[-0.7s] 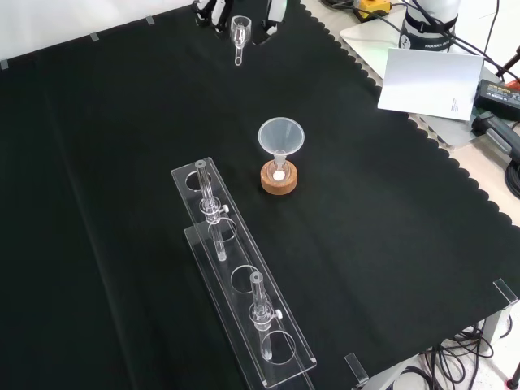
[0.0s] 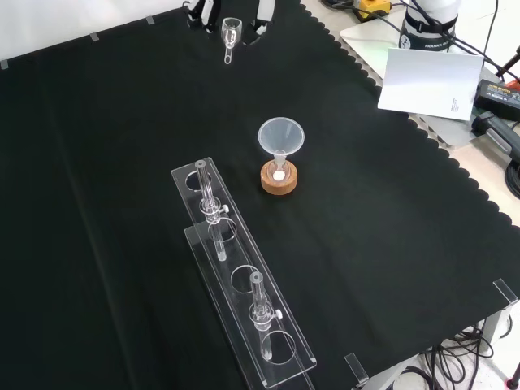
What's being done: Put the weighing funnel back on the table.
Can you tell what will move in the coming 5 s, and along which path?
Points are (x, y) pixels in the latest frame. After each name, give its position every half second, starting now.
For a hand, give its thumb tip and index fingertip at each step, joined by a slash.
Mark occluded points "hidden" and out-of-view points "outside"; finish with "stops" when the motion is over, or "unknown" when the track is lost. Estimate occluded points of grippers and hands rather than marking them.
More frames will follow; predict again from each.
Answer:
clear glass weighing funnel: (231, 37) (221, 59) (211, 81) (205, 107) (203, 130) (205, 144) (206, 152) (206, 158) (205, 160) stops
white robot hand: (245, 44)/(214, 37) (237, 65)/(205, 60) (229, 85)/(195, 83) (223, 111)/(189, 109) (221, 133)/(187, 132) (222, 147)/(189, 147) (222, 156)/(190, 156) (221, 162)/(189, 162) stops

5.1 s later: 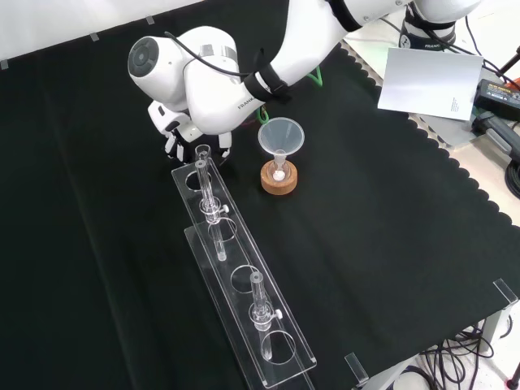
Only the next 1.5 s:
white robot hand: (219, 166)/(188, 166) (220, 169)/(186, 167) (229, 165)/(175, 167) (228, 150)/(170, 149)

